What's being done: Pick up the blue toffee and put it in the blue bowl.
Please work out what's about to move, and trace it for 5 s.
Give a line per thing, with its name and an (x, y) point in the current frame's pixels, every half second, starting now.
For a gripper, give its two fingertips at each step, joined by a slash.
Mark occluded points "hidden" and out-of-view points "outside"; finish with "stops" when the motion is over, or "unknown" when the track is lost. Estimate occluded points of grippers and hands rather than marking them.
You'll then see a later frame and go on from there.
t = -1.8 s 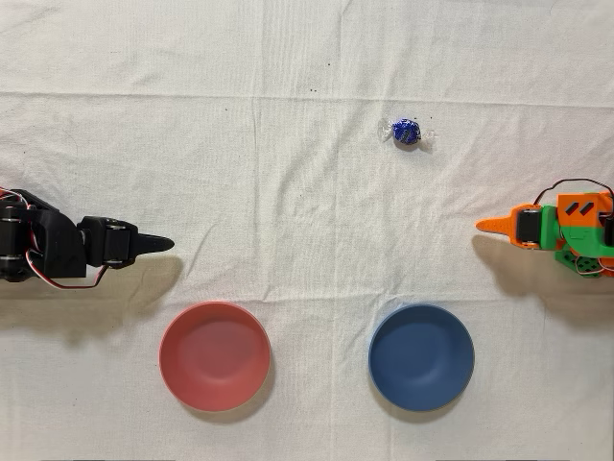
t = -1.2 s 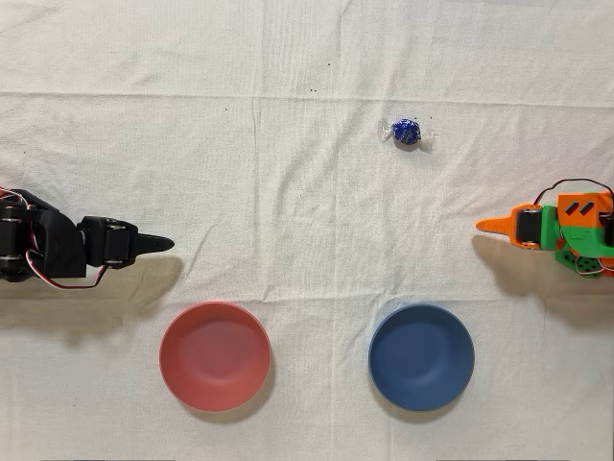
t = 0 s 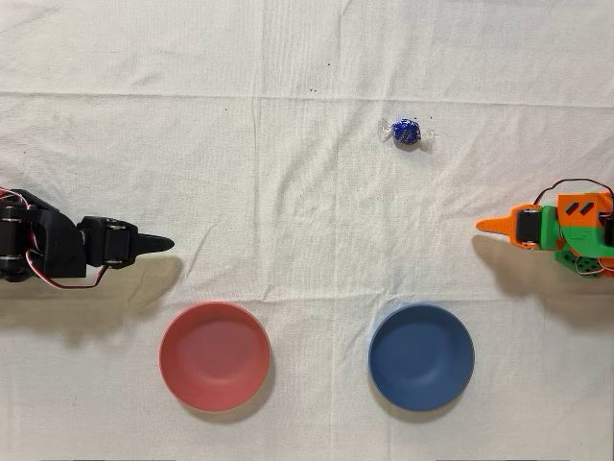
gripper: (469, 225)/(469, 225) (468, 230)/(468, 230) (466, 230)/(466, 230) (468, 209)/(468, 209) (463, 173)/(463, 173) (454, 120)/(454, 120) (444, 103)/(448, 106) (419, 108)/(432, 116) (419, 110)/(443, 121) (412, 125)/(435, 133) (401, 128)/(425, 136)

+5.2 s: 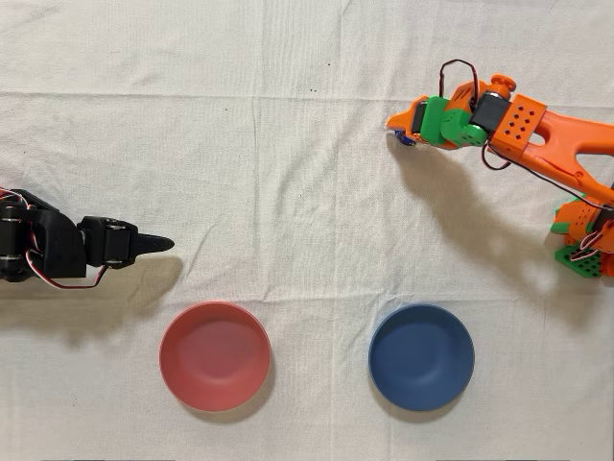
blue wrapped toffee: (407, 133) (407, 132) (408, 131) (408, 129) (410, 126) (410, 123) (412, 119) (416, 119) (415, 142) (408, 197) (424, 298)
gripper: (398, 128)/(422, 135) (394, 130)/(416, 136) (393, 133)/(408, 136) (396, 128)/(421, 134) (396, 130)/(414, 134) (396, 130)/(409, 133) (400, 120)/(423, 125) (402, 117)/(415, 121) (396, 129)/(408, 131) (391, 203)/(402, 200) (412, 319)/(421, 309)

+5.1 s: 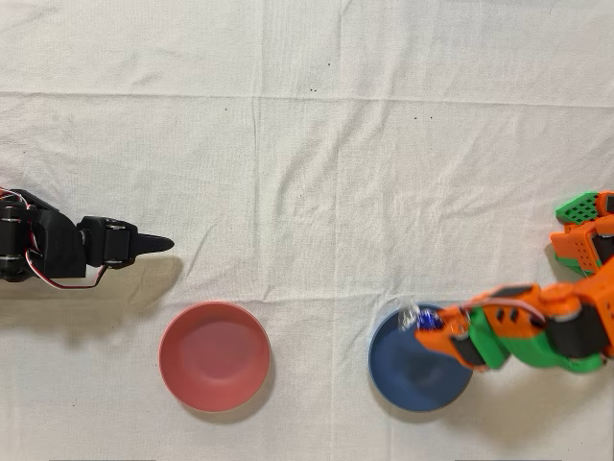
blue wrapped toffee: (429, 321) (429, 355) (394, 371) stops
gripper: (419, 338)/(427, 327) (419, 371)/(427, 359) (417, 372)/(434, 348) (423, 347)/(440, 324) (444, 272)/(446, 270) (458, 236)/(459, 236) (460, 236)/(460, 235) (459, 235)/(459, 235) (467, 238)/(467, 238) (467, 232)/(467, 232) (468, 233)/(468, 233)

